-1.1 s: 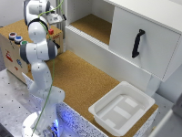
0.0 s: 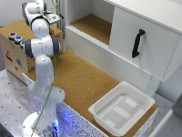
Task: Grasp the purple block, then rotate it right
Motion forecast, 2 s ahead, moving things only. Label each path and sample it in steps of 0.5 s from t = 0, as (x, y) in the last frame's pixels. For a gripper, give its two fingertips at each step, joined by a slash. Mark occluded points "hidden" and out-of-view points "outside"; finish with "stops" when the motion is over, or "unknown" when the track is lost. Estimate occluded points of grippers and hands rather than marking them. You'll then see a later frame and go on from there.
gripper: (47, 28)/(39, 32) (48, 28)/(40, 31) (47, 29)/(42, 31) (46, 27)/(42, 28) (47, 25)/(43, 26)

